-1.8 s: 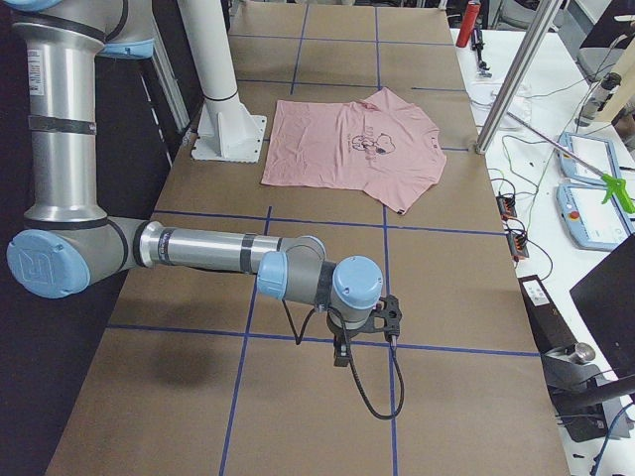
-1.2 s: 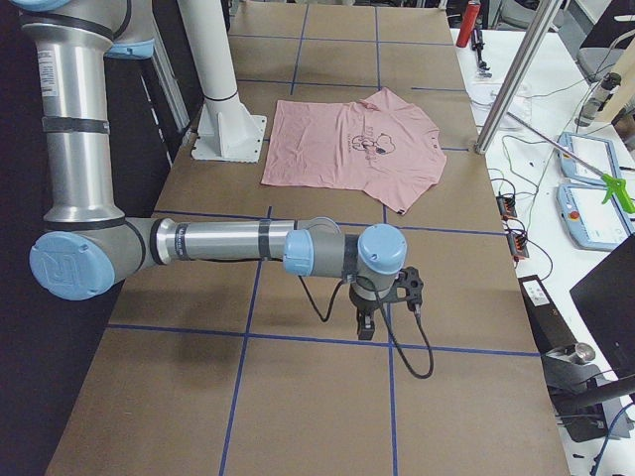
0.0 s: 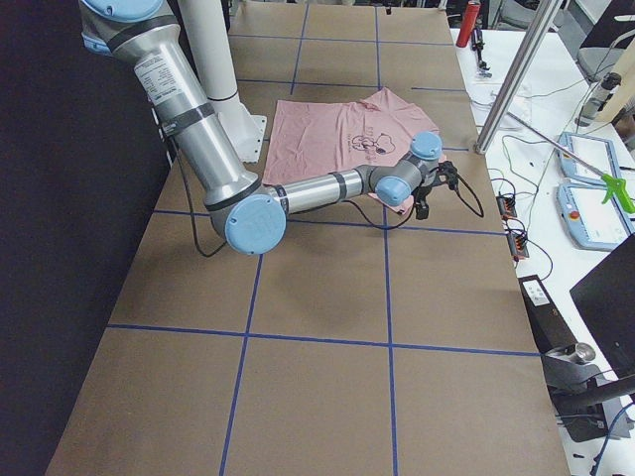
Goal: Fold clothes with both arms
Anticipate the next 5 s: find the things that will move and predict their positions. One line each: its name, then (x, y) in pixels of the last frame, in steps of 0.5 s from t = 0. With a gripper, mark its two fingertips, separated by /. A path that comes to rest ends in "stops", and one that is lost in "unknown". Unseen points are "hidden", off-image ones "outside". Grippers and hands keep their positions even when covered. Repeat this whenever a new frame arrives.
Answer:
robot's left gripper: (395, 7)/(387, 15) (398, 10)/(392, 18) (399, 9)/(392, 17) (397, 10)/(391, 17) (396, 10)/(390, 17) (396, 11)/(389, 17) (395, 11)/(389, 17) (396, 11)/(389, 17) (397, 11)/(391, 17) (397, 29)/(397, 37) (387, 65)/(391, 74)
robot's right gripper: (412, 195)/(418, 218) (402, 191)/(407, 212) (397, 199)/(402, 218) (399, 202)/(403, 218) (402, 207)/(402, 209) (401, 188)/(402, 188) (394, 154)/(394, 155) (407, 143)/(407, 143) (404, 137)/(407, 148) (390, 132)/(391, 151) (379, 141)/(378, 160)

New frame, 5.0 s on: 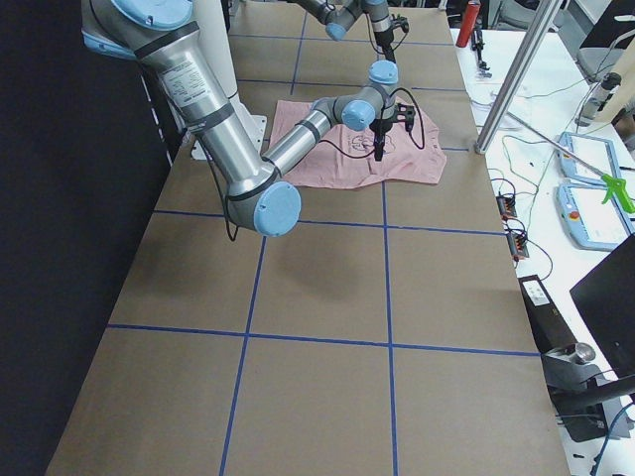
robot's left gripper: (388, 63)/(392, 73) (383, 80)/(388, 90) (381, 85)/(385, 94) (380, 88)/(383, 96) (384, 95)/(384, 95) (389, 96)/(389, 96) (394, 117)/(394, 117) (393, 118)/(397, 123) (371, 95)/(377, 102) (346, 77)/(350, 83) (336, 72)/(338, 78)
robot's right gripper: (379, 141)/(378, 160) (379, 144)/(377, 164) (379, 145)/(377, 165) (378, 146)/(376, 166) (378, 146)/(376, 166) (377, 149)/(375, 168) (376, 153)/(374, 173) (375, 156)/(374, 176) (366, 153)/(363, 173) (314, 148)/(308, 167) (285, 158)/(278, 176)

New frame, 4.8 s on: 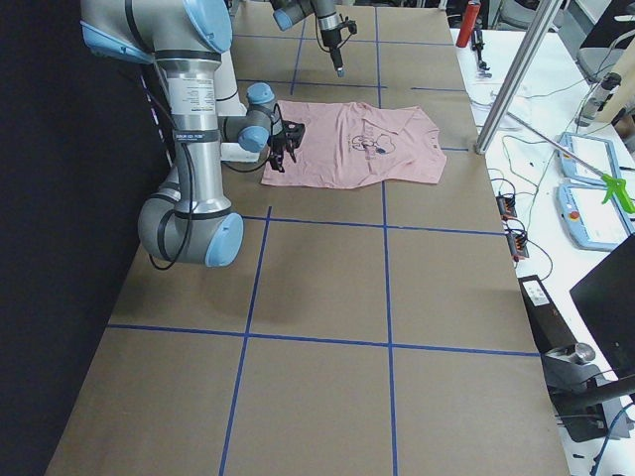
robot's left gripper: (337, 72)/(340, 78) (333, 73)/(336, 78) (333, 73)/(335, 78) (333, 73)/(335, 78) (322, 79)/(325, 86) (298, 88)/(303, 97) (281, 94)/(286, 104) (280, 96)/(285, 106) (280, 102)/(282, 106) (280, 102)/(280, 103) (277, 86)/(277, 86)
robot's right gripper: (290, 153)/(283, 171) (281, 163)/(274, 181) (273, 170)/(266, 186) (269, 176)/(266, 183) (268, 176)/(268, 176) (269, 170)/(269, 170) (270, 166)/(270, 166) (272, 165)/(272, 165) (272, 164)/(272, 164) (273, 164)/(273, 165) (267, 159)/(267, 160)

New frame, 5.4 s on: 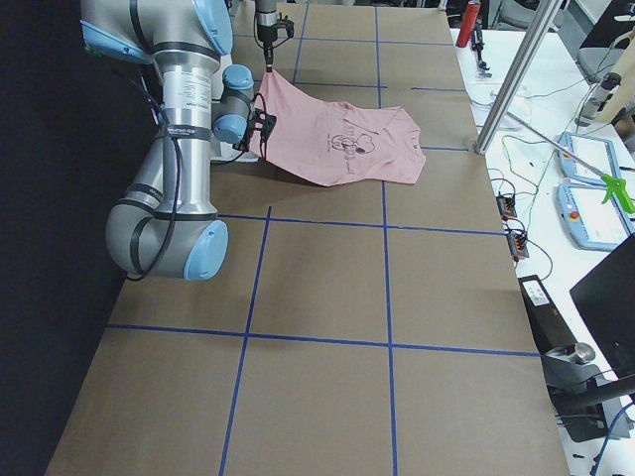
pink T-shirt: (339, 137) (338, 139) (338, 142) (350, 141) (361, 140) stops
robot's left gripper: (268, 73)/(268, 73) (265, 69)/(265, 69) (298, 69)/(298, 69) (330, 70)/(330, 71) (357, 74)/(357, 75) (372, 89)/(372, 89) (374, 93)/(374, 94) (375, 95)/(375, 95) (374, 93)/(376, 98) (373, 87)/(377, 97) (373, 84)/(376, 93)
robot's right gripper: (246, 150)/(246, 150) (245, 142)/(245, 143) (295, 141)/(295, 142) (347, 143)/(347, 144) (380, 150)/(380, 151) (395, 170)/(395, 170) (398, 173)/(398, 174) (397, 170)/(397, 171) (394, 168)/(394, 174) (385, 158)/(385, 178) (353, 163)/(350, 185)

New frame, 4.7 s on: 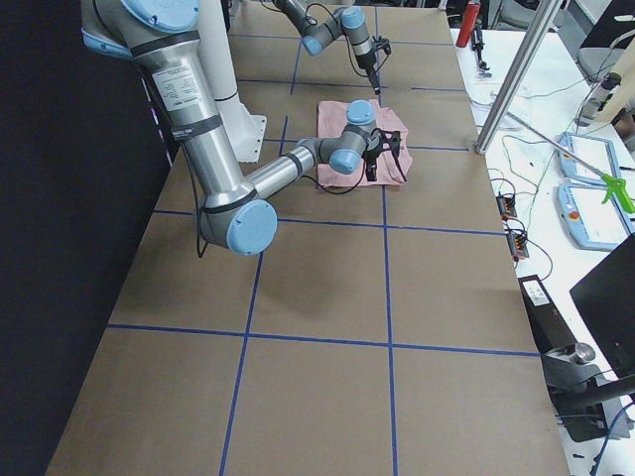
pink T-shirt: (363, 144) (363, 144) (363, 144) (363, 144) (363, 143) (363, 143) (363, 143) (363, 144) (363, 144) (363, 144) (351, 150)
robot's right gripper: (374, 159)/(373, 180) (344, 167)/(340, 188) (333, 170)/(329, 189) (330, 171)/(327, 188) (328, 181)/(327, 183) (325, 180)/(325, 180) (323, 174)/(322, 182) (322, 169)/(318, 189) (320, 174)/(316, 191) (318, 182)/(317, 184) (317, 182)/(317, 182)

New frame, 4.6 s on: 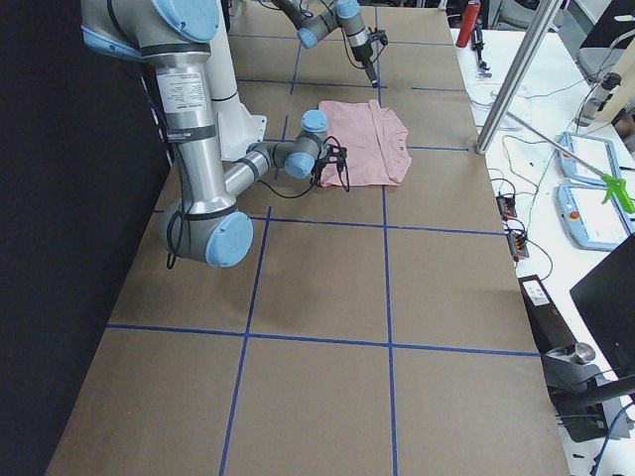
pink T-shirt: (363, 144) (350, 151) (336, 159) (323, 166) (320, 167) (319, 168) (319, 168) (319, 168) (319, 168) (322, 165) (325, 161)
robot's left gripper: (370, 80)/(374, 89) (370, 79)/(374, 88) (368, 79)/(372, 88) (364, 79)/(368, 88) (355, 81)/(359, 90) (320, 99)/(327, 108) (301, 109)/(310, 119) (299, 113)/(309, 124) (297, 115)/(306, 125) (299, 119)/(304, 124) (301, 121)/(302, 121)
robot's right gripper: (318, 183)/(317, 183) (316, 182)/(316, 182) (289, 192)/(289, 192) (254, 187)/(254, 187) (258, 173)/(255, 182) (294, 152)/(284, 173) (307, 146)/(297, 168) stops

